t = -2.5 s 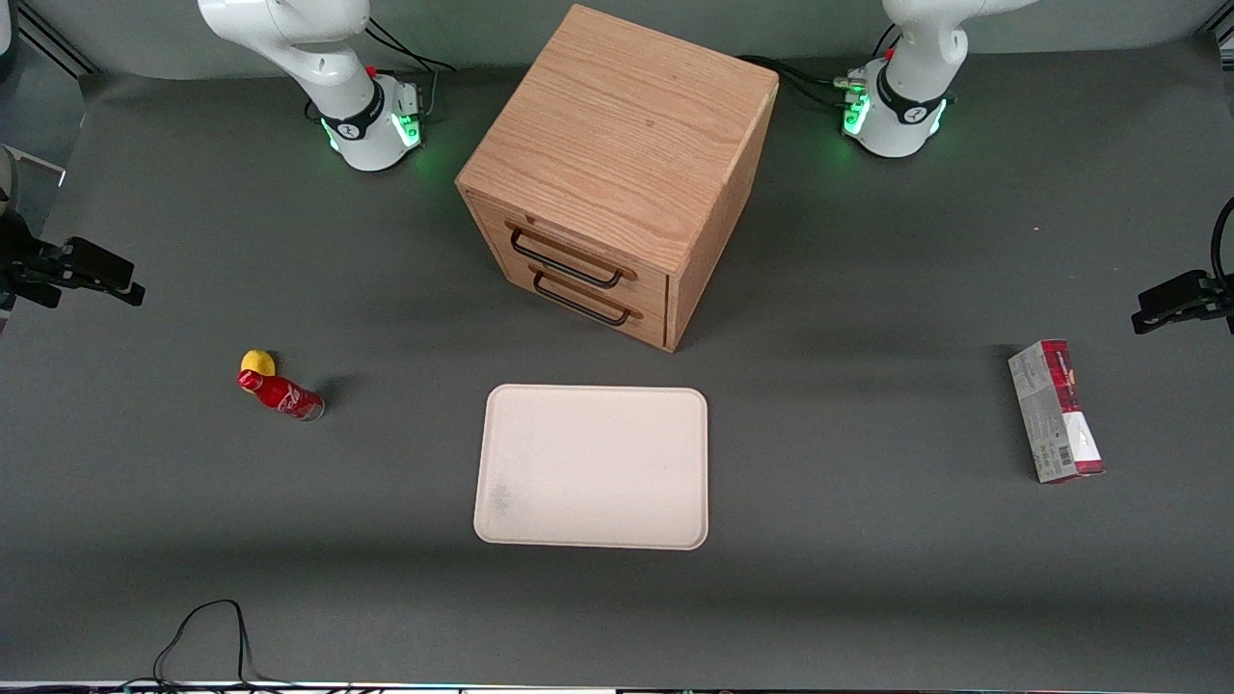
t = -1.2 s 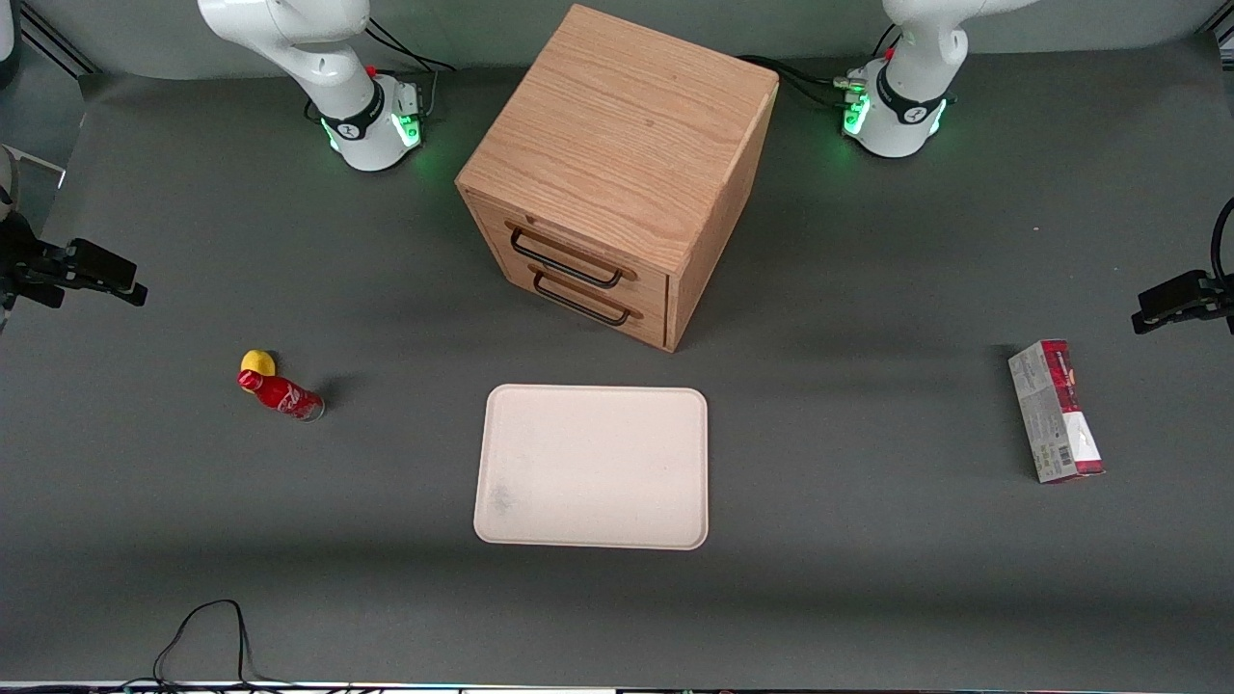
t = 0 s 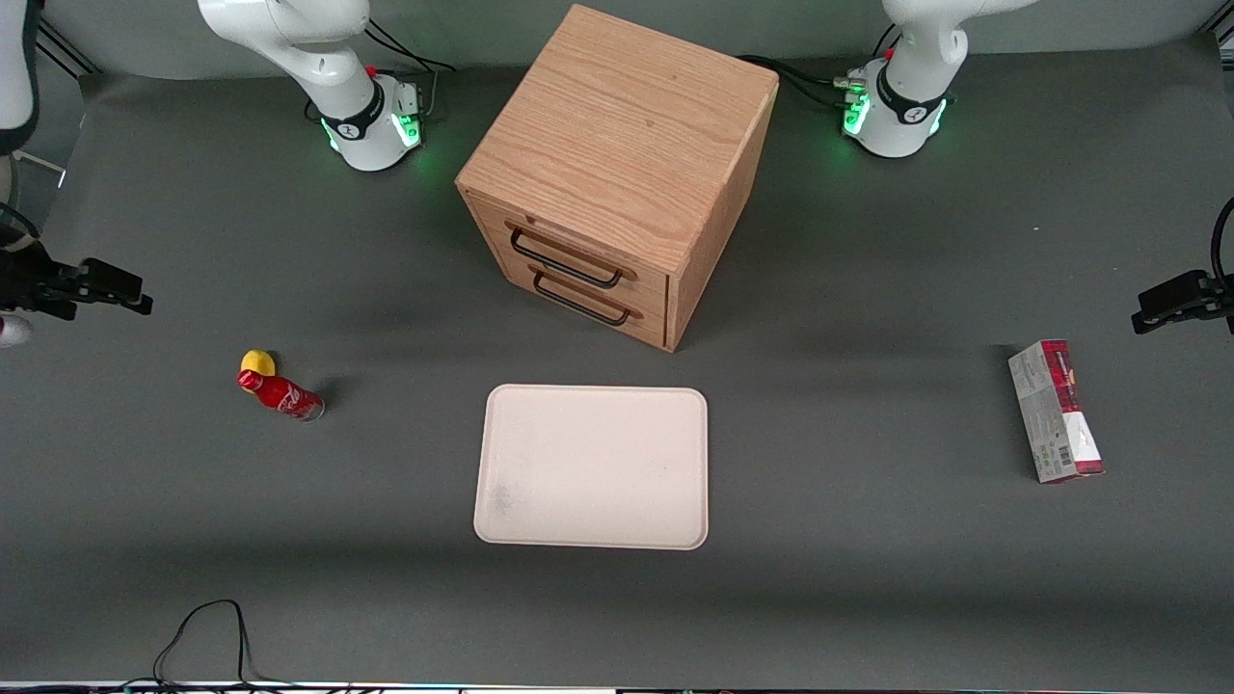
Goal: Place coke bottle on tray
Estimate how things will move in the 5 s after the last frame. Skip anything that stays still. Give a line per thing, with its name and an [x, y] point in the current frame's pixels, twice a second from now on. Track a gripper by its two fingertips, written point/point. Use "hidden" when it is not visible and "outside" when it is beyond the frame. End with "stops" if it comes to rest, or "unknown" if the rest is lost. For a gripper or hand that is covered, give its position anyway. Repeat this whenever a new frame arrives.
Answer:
red coke bottle: [285, 397] [285, 397] [285, 397] [285, 397] [285, 397] [278, 395] [245, 388] [212, 379] [185, 370] [335, 417] [450, 388]
gripper: [79, 313]/[149, 309] [146, 340]/[208, 336] [188, 366]/[246, 361] [216, 382]/[270, 378] [227, 385]/[278, 381] [249, 386]/[267, 385] [220, 382]/[239, 381] [121, 337]/[144, 335] [134, 364]/[159, 360] [297, 402]/[322, 397] [413, 366]/[438, 361]

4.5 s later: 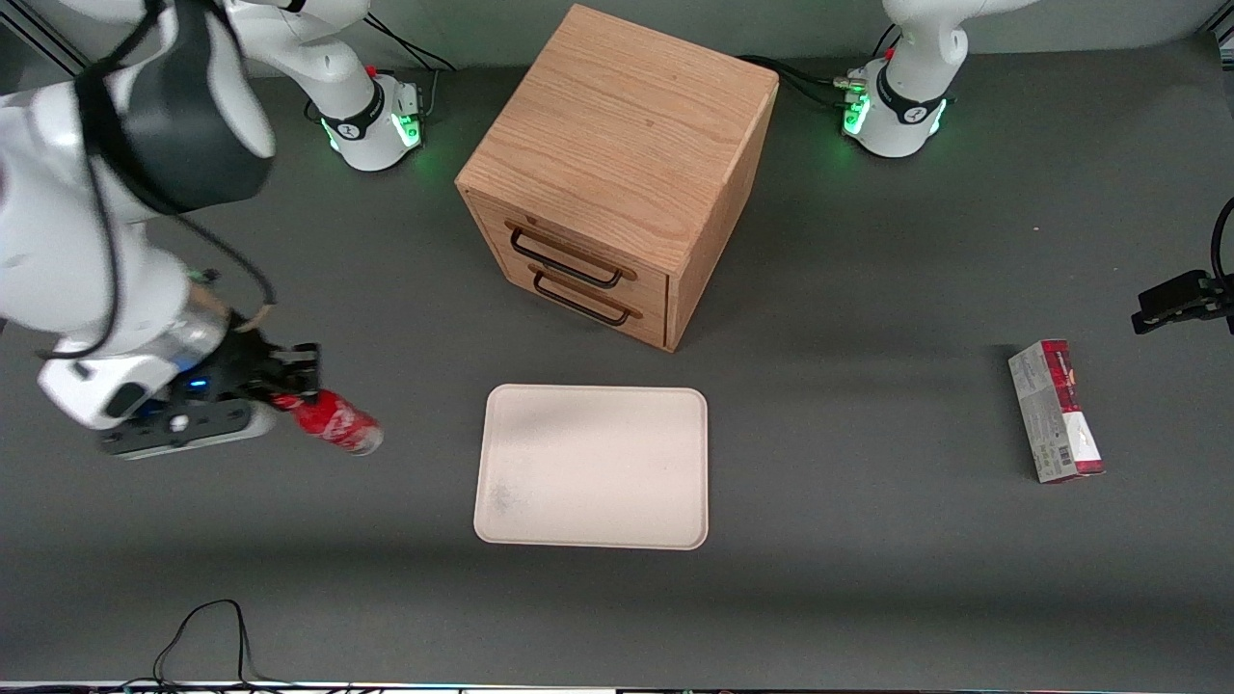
red coke bottle: [332, 418] [448, 388] [480, 438] [504, 477] stops
gripper: [292, 402]/[317, 397] [412, 366]/[437, 361] [455, 438]/[477, 434] [482, 471]/[502, 468] [483, 475]/[505, 472] [427, 445]/[492, 435] [298, 339]/[380, 329] [170, 315]/[244, 313] [145, 322]/[215, 318] [115, 337]/[188, 333] [92, 330]/[165, 328]

